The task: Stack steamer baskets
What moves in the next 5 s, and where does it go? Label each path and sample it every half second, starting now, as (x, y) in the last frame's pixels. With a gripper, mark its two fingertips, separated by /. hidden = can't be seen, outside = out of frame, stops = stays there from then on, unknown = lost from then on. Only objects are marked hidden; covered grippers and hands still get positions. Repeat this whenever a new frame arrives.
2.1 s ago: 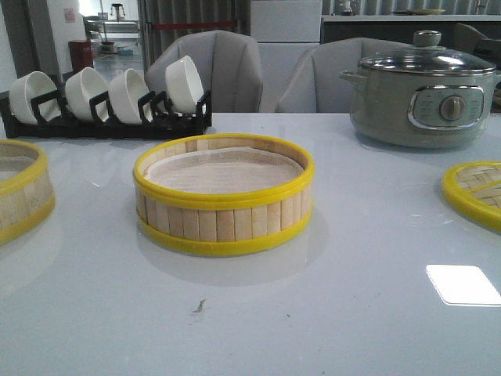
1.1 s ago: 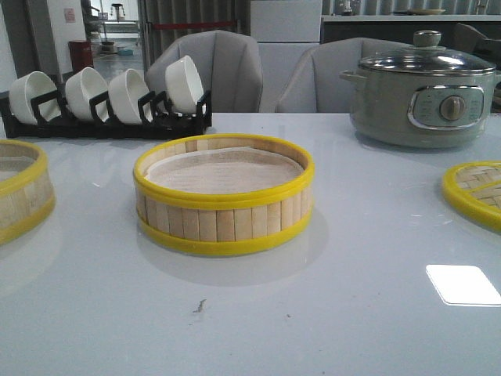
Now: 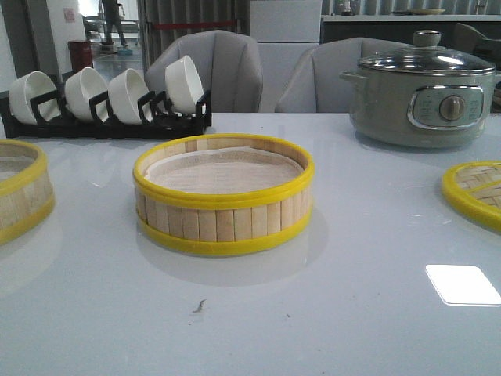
robot's left gripper: outside outside outside outside outside outside outside outside outside (20, 164)/(54, 161) (55, 199)/(86, 196)

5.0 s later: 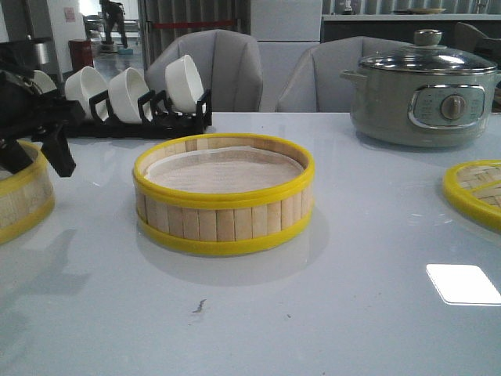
bamboo steamer basket with yellow rims: (20, 190) (21, 191) (84, 158) (183, 106) (207, 135) (219, 148) stops
robot's left gripper: (55, 198)/(85, 196) (63, 209)/(78, 208) (107, 142)/(117, 142) (261, 112)/(272, 114) (298, 181)/(309, 185) (306, 177)/(317, 181) (308, 176)/(318, 179) (305, 175)/(316, 179) (304, 174)/(315, 178) (295, 157)/(327, 170) (316, 70)/(328, 72)

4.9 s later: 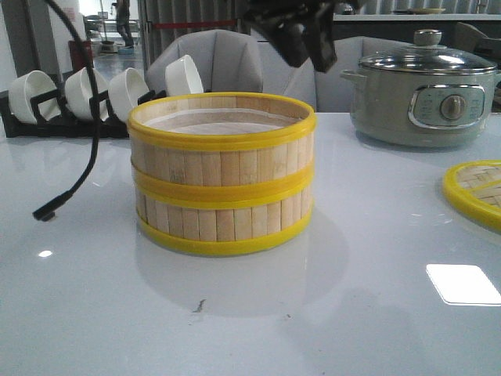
robot's left gripper: (312, 93)/(335, 98) outside outside outside outside outside stops

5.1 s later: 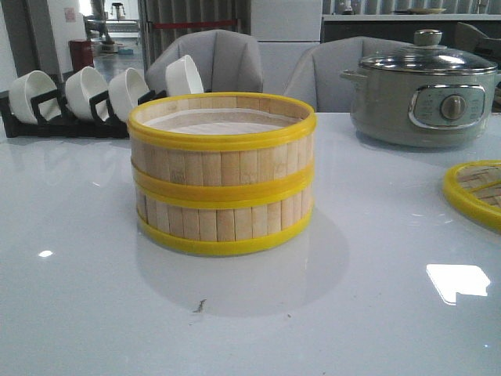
woven steamer lid with yellow rim: (479, 193) (479, 193) (479, 193) (479, 193) (479, 193) (476, 185) (468, 163) (384, 112) (243, 57) (220, 99) (218, 106)
robot's right gripper: outside outside outside outside outside outside outside (458, 18)/(478, 21) outside (231, 41)/(250, 43) (224, 50)/(243, 51)

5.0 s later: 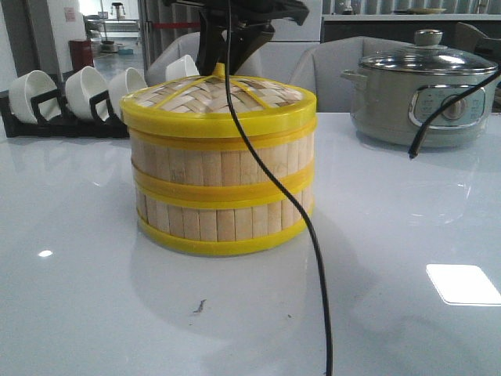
robot's right gripper: (224, 50)/(243, 51) (226, 50)/(245, 51) (228, 51)/(246, 52) (228, 50)/(246, 51) (220, 46)/(250, 47) outside outside outside stops

